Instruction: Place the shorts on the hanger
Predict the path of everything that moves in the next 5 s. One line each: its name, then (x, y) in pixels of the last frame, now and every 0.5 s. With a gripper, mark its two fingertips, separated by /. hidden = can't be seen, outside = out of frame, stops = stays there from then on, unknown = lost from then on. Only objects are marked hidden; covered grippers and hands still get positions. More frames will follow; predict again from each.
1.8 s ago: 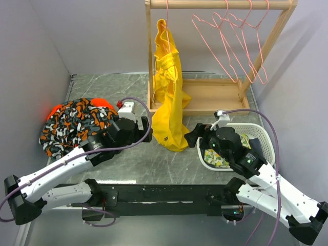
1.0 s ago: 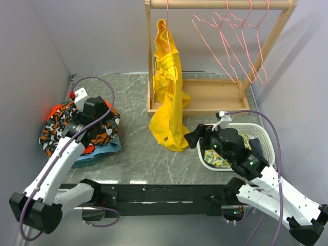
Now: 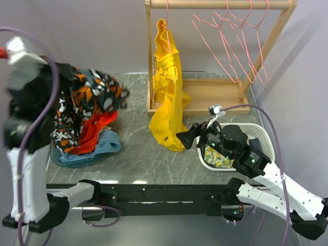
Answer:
orange camouflage shorts: (82, 101) (92, 92) (113, 86) (110, 90) (113, 96) (141, 128) (158, 152) (160, 160) (160, 161) (161, 161) (160, 156)
robot's left gripper: (68, 63)/(68, 63) (70, 46)/(70, 46) (87, 46)/(87, 46) (90, 48)/(90, 48) (84, 50)/(84, 50) (117, 115)/(119, 113) (112, 112)/(119, 110) (144, 144)/(154, 146) (156, 147)/(167, 151) (158, 148)/(167, 151) (153, 134)/(153, 134)
robot's right gripper: (176, 133)/(191, 127) (160, 132)/(173, 122) (130, 158)/(143, 143) (97, 141)/(116, 131) (119, 134)/(119, 134) (185, 127)/(185, 127) (174, 169)/(174, 169) (169, 193)/(169, 193) (170, 195)/(170, 195) (172, 194)/(172, 194) (177, 189)/(177, 189)

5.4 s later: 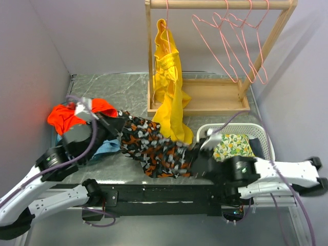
orange camouflage shorts: (159, 149) (164, 147) (166, 149) (167, 151) stops
pink wire hanger: (218, 41) (218, 41) (218, 41) (218, 41) (218, 41) (218, 41) (218, 41) (218, 41) (217, 39) (213, 36) (220, 42)
robot's left gripper: (126, 117)/(126, 117) (131, 102)/(131, 102) (136, 141)/(136, 141) (139, 137)/(139, 137) (139, 134)/(140, 133) (139, 134)/(140, 134) (138, 132)/(139, 132) (137, 130)/(138, 130) (136, 130)/(137, 130) (134, 130)/(136, 129) (129, 135)/(138, 133)
robot's right gripper: (186, 150)/(186, 150) (199, 102)/(199, 102) (182, 150)/(193, 148) (187, 121)/(201, 119) (212, 64)/(229, 65) (211, 61)/(227, 61) (215, 54)/(233, 54) (217, 56)/(232, 56) (222, 51)/(222, 51) (215, 47)/(215, 47) (221, 58)/(221, 58)

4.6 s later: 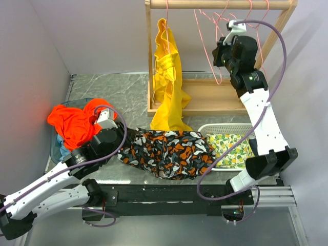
pink wire hanger: (211, 38) (223, 43) (210, 91) (213, 121) (213, 133) (210, 142) (205, 150) (188, 153) (172, 155) (163, 152) (159, 151)
robot's left gripper: (132, 131)/(136, 130) (131, 137)/(140, 134) (132, 141)/(141, 139) (141, 137)/(152, 137) (143, 138)/(156, 142) (140, 143)/(147, 146) (140, 142)/(142, 142) (139, 141)/(141, 141) (139, 140)/(141, 140) (139, 134)/(147, 136) (146, 130)/(156, 135)
robot's right gripper: (214, 51)/(214, 51) (223, 58)/(223, 58) (213, 105)/(213, 105) (215, 134)/(215, 134) (216, 144)/(216, 144) (214, 153)/(214, 153) (213, 160)/(213, 160) (199, 163)/(199, 163) (181, 163)/(181, 163) (166, 161)/(166, 161) (164, 158)/(164, 158)

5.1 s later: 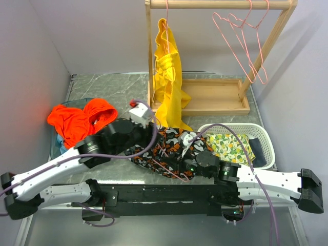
pink wire hanger: (158, 151) (153, 150) (157, 148) (156, 139) (157, 134) (158, 135) (157, 134) (157, 133) (156, 131) (155, 130) (151, 129)
robot's left gripper: (152, 129)/(162, 135) (154, 130)/(155, 130) (148, 127)/(149, 127) (143, 119)/(144, 119) (142, 115)/(143, 115) (146, 116)/(146, 116) (145, 114)/(145, 114) (143, 114)/(143, 114) (143, 114)/(143, 114) (135, 111)/(136, 111) (133, 110)/(134, 110)
robot's right gripper: (163, 159)/(163, 159) (159, 156)/(165, 150) (185, 144)/(193, 141) (185, 157)/(189, 155) (172, 174)/(181, 168) (169, 170)/(178, 163) (170, 167)/(178, 161) (174, 161)/(176, 160) (176, 161)/(176, 161) (185, 147)/(185, 147) (193, 138)/(193, 138)

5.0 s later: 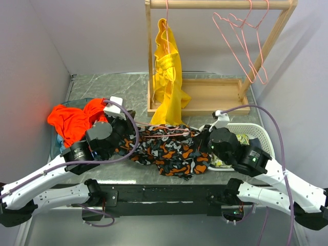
orange camouflage shorts: (167, 149) (168, 147) (169, 144) (170, 143) (173, 155) (172, 158) (172, 159) (173, 158) (174, 152) (175, 146) (181, 138)
pink wire hanger: (151, 129) (155, 127) (158, 121) (161, 118) (164, 128) (165, 132) (166, 134) (167, 132) (175, 122) (184, 112) (205, 107)
robot's left gripper: (134, 110)/(134, 110) (136, 110)/(137, 110) (145, 106)/(145, 106) (143, 82)/(143, 83) (165, 106)/(165, 106) (169, 114)/(169, 114) (170, 112)/(171, 113) (171, 112)/(171, 112) (168, 104)/(178, 111) (151, 90)/(174, 99) (102, 67)/(116, 59)
robot's right gripper: (193, 137)/(193, 137) (194, 130)/(194, 130) (178, 115)/(178, 115) (186, 94)/(194, 92) (198, 133)/(210, 122) (187, 149)/(198, 136) (188, 154)/(199, 139) (188, 154)/(197, 142) (194, 147)/(194, 147) (201, 147)/(201, 147) (213, 148)/(214, 148)

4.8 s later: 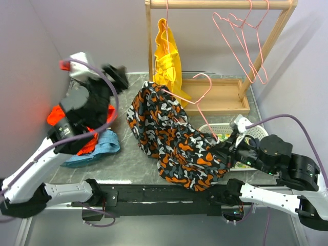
orange camouflage shorts: (175, 140) (189, 133) (209, 129) (223, 129) (219, 122) (208, 115) (201, 105) (197, 95) (195, 89) (194, 88) (195, 91)
pink wire hanger: (192, 109) (223, 104) (257, 103) (274, 100) (256, 84) (232, 66) (217, 49) (206, 38) (199, 34) (195, 34) (196, 37)
robot's left gripper: (107, 71)/(124, 66) (125, 70)/(135, 65) (162, 103)/(171, 102) (188, 117)/(197, 118) (199, 114)/(209, 116) (186, 104)/(198, 104) (178, 103)/(192, 103) (167, 100)/(180, 100) (162, 104)/(177, 105) (157, 108)/(173, 109) (152, 112)/(170, 114)
robot's right gripper: (207, 147)/(207, 147) (230, 149)/(230, 148) (253, 148)/(253, 148) (258, 144)/(258, 144) (245, 129)/(246, 129) (222, 114)/(223, 114) (213, 88)/(213, 88) (203, 74)/(204, 74) (198, 69)/(199, 69) (195, 69)/(196, 69) (193, 73)/(211, 73)

